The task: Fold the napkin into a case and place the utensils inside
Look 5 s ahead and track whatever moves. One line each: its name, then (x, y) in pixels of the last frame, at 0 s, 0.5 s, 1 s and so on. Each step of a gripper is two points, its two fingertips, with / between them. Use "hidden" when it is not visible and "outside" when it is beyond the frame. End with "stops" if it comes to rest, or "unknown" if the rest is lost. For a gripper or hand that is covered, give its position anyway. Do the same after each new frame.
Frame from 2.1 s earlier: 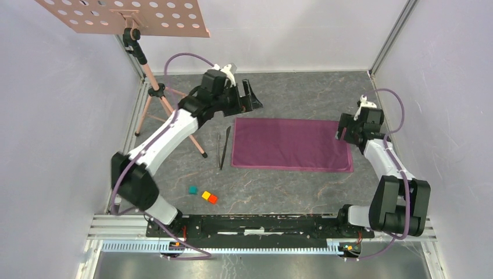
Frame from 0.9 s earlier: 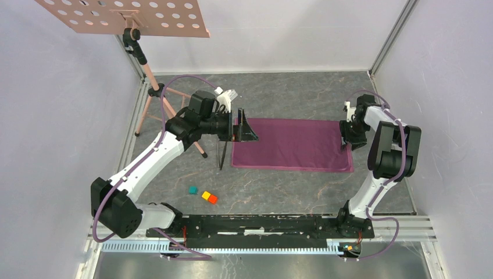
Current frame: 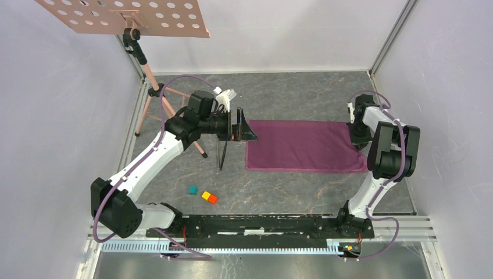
purple napkin: (305, 146) (311, 146) (294, 147) (288, 147) (287, 147) stops
robot's left gripper: (242, 138)/(256, 138) (243, 139)/(256, 139) (242, 139)/(256, 139) (242, 138)/(255, 138) (241, 138)/(255, 137) (240, 137)/(254, 137) (240, 137)/(254, 137) (238, 144)/(252, 143) (232, 173)/(245, 169) (228, 170)/(242, 164) (230, 170)/(245, 164)
robot's right gripper: (359, 150)/(359, 150) (356, 139)/(356, 139) (300, 140)/(300, 140) (279, 143)/(279, 143) (271, 146)/(271, 146) (266, 147)/(266, 147) (259, 148)/(267, 145) (281, 158)/(291, 157) (280, 159)/(288, 158) (276, 169)/(281, 167) (262, 176)/(268, 170)

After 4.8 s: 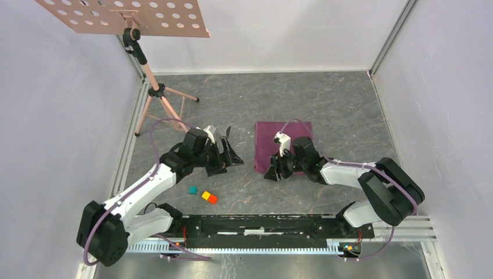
robot's left gripper: (227, 170)/(242, 163) (243, 165)/(256, 161) (250, 167)/(260, 165) (253, 169)/(259, 168) (254, 168)/(255, 168) (255, 168)/(255, 168) (247, 164)/(255, 163) (264, 127)/(274, 124) (259, 126)/(268, 123) (259, 124)/(270, 121) (263, 124)/(274, 121)
robot's right gripper: (264, 176)/(271, 171) (272, 165)/(279, 160) (299, 164)/(305, 162) (304, 165)/(309, 164) (306, 170)/(309, 169) (307, 172)/(311, 172) (300, 151)/(310, 149) (296, 130)/(308, 131) (297, 127)/(308, 128) (298, 120)/(309, 121) (297, 121)/(308, 122)

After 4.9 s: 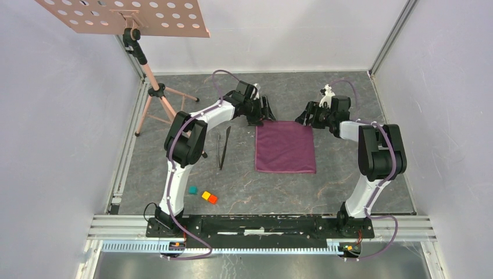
purple napkin: (285, 147) (284, 146) (284, 146) (284, 146) (283, 146) (283, 146) (283, 146) (285, 156) (288, 163) stops
robot's left gripper: (263, 124)/(275, 121) (259, 124)/(272, 120) (270, 148)/(284, 146) (262, 162)/(277, 161) (259, 158)/(275, 157) (229, 146)/(247, 148) (218, 156)/(235, 160) (214, 157)/(232, 162) (232, 158)/(250, 161) (249, 153)/(264, 157) (251, 155)/(259, 157)
robot's right gripper: (297, 120)/(308, 121) (298, 119)/(311, 119) (298, 152)/(308, 152) (301, 166)/(311, 166) (298, 159)/(309, 157) (266, 138)/(267, 138) (259, 138)/(259, 138) (257, 154)/(257, 154) (281, 167)/(284, 164) (305, 162)/(310, 161) (307, 163)/(313, 161)

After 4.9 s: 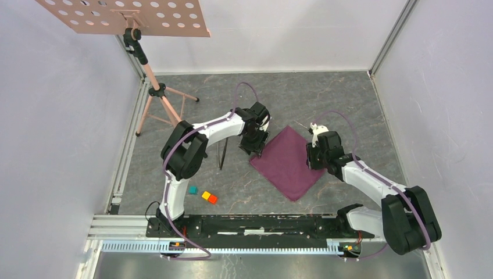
robot's left gripper: (251, 154)/(260, 158) (251, 171)/(253, 171) (255, 184)/(263, 185) (257, 186)/(265, 187) (261, 187)/(261, 187) (267, 194)/(267, 194) (261, 190)/(272, 187) (259, 158)/(264, 157) (260, 151)/(265, 150) (262, 150)/(264, 149) (264, 148)/(265, 147)
robot's right gripper: (307, 162)/(313, 161) (307, 157)/(312, 156) (293, 150)/(303, 146) (295, 162)/(305, 158) (295, 168)/(305, 164) (294, 169)/(310, 165) (302, 174)/(319, 173) (299, 169)/(315, 166) stops

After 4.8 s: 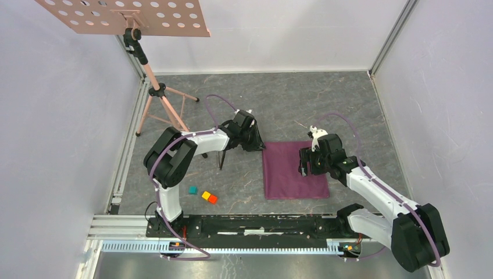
purple napkin: (295, 170) (295, 170) (295, 170) (293, 169) (292, 169) (292, 169) (290, 163) stops
robot's left gripper: (263, 149)/(265, 148) (264, 146)/(265, 145) (263, 143)/(263, 143) (262, 140)/(262, 140) (256, 140)/(262, 138) (266, 146)/(267, 146) (260, 143)/(260, 143) (250, 148)/(261, 146) (256, 183)/(265, 182) stops
robot's right gripper: (299, 169)/(314, 166) (299, 170)/(314, 167) (299, 170)/(313, 167) (298, 170)/(313, 166) (302, 160)/(317, 158) (303, 142)/(312, 142) (299, 135)/(309, 135) (312, 135)/(328, 136) (321, 176)/(328, 179) (319, 184)/(323, 185) (319, 182)/(323, 183)

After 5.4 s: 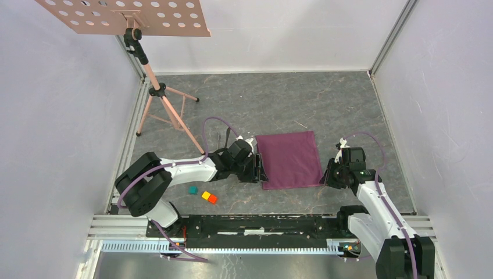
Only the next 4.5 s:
robot's right gripper: (320, 182)/(322, 182) (320, 181)/(321, 181) (310, 174)/(310, 174) (290, 160)/(290, 160) (278, 149)/(278, 149) (268, 141)/(268, 141) (266, 139)/(266, 139) (263, 137)/(263, 137) stops

